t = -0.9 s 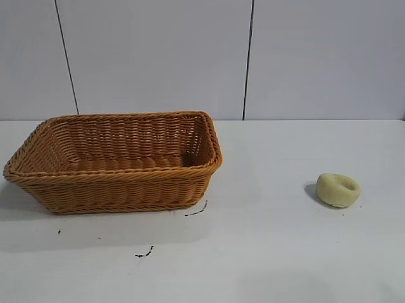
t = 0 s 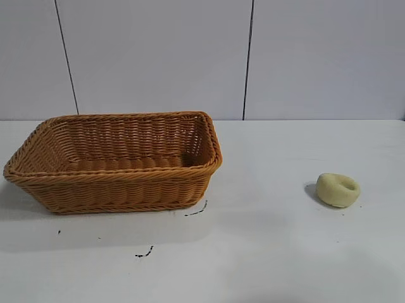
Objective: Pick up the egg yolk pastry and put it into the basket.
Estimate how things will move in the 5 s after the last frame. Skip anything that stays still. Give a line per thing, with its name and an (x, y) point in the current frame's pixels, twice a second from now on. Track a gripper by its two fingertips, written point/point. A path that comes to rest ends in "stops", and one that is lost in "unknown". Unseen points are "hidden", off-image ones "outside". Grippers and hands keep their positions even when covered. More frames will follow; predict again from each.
pale yellow egg yolk pastry: (338, 190) (338, 190) (338, 190) (338, 190) (338, 190) (340, 186) (324, 134) (248, 99) (173, 63) (123, 118) (122, 147)
robot's right gripper: outside outside (333, 127)/(371, 127) (317, 152)/(353, 151) (311, 188)/(346, 187) (325, 184)/(333, 184) (337, 119)/(346, 119) (304, 57)/(312, 58) (154, 60)/(162, 59) (109, 147)/(117, 145) (98, 151)/(132, 144)

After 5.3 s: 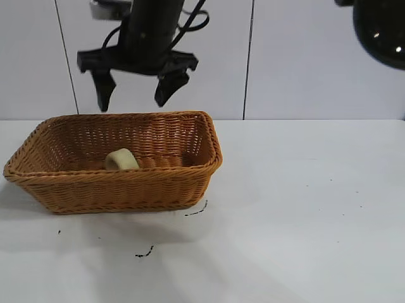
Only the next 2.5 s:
robot's right gripper: (107, 93)/(143, 91) (244, 61)/(272, 62) (316, 49)/(345, 54) (347, 52)/(383, 56) outside outside

